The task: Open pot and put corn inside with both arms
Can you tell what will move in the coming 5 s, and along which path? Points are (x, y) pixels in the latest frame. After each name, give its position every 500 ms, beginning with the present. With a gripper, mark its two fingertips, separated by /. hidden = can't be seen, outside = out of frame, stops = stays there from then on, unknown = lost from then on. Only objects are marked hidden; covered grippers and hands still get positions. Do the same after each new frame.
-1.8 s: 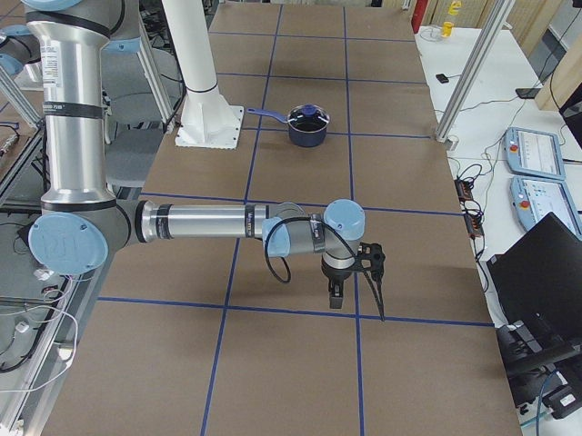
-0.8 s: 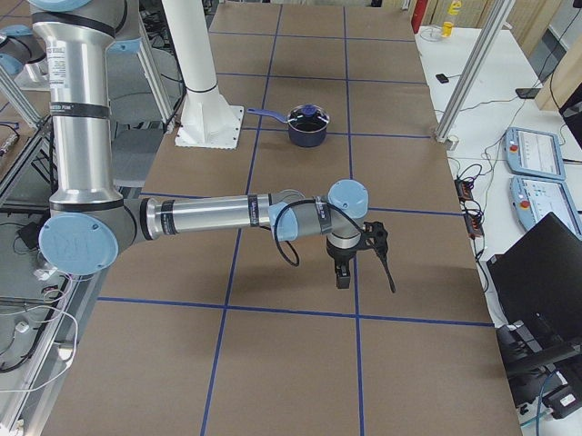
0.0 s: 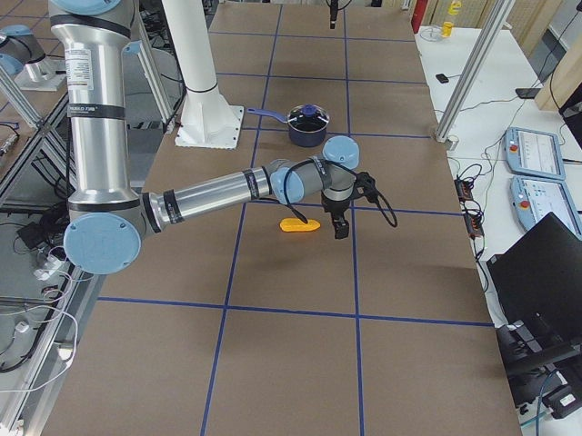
robot's left gripper: (331, 20)/(331, 27) (330, 45)/(331, 53) (324, 64)/(327, 75) (319, 80)/(322, 91) (307, 92)/(308, 104) (303, 102)/(303, 114) (304, 104)/(303, 117) stops
robot's right gripper: (328, 213)/(338, 237) (321, 194)/(331, 218) (314, 190)/(323, 212) (304, 196)/(312, 216) (288, 209)/(296, 229) (281, 213)/(289, 233) (279, 216)/(288, 235) (277, 219)/(285, 237) (281, 218)/(287, 232) (285, 219)/(291, 233) (291, 218)/(298, 231)

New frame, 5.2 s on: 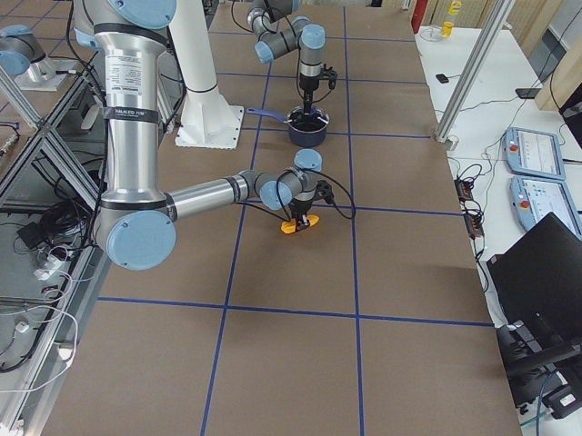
glass lid with blue knob: (308, 116) (310, 115) (315, 110) (324, 96) (333, 82) (340, 71) hidden hidden hidden hidden (333, 67)
yellow corn cob: (299, 223) (306, 213) (309, 197) (306, 167) (303, 138) (302, 115) (305, 123) (308, 130) stops
robot's left gripper: (307, 107)/(306, 118) (308, 108)/(308, 117) (314, 102)/(314, 110) (326, 86)/(326, 94) (336, 71)/(335, 78) (338, 61)/(337, 68) (340, 51)/(337, 58) (335, 50)/(332, 56) (334, 57)/(331, 63) (334, 56)/(331, 62) (342, 43)/(339, 51)
robot's right gripper: (293, 220)/(298, 230) (296, 219)/(300, 227) (307, 192)/(310, 200) (305, 154)/(309, 161) (295, 124)/(300, 131) (297, 111)/(302, 117) (304, 105)/(310, 113) (314, 95)/(324, 112) (330, 101)/(340, 120) (332, 109)/(342, 128) (336, 115)/(345, 134)

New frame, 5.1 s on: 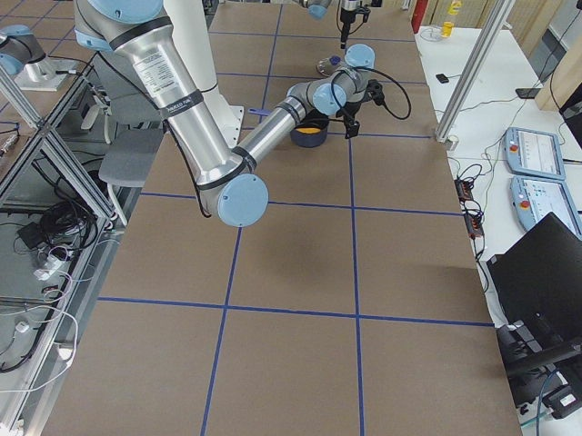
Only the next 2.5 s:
robot's left gripper: (344, 39)/(341, 47) (344, 14)/(340, 21) (334, 7)/(329, 15) stops
robot's right gripper: (338, 117)/(347, 137) (362, 140)/(369, 161) (355, 196)/(360, 220) (324, 248)/(326, 276) (308, 265)/(308, 295) (308, 263)/(307, 294)

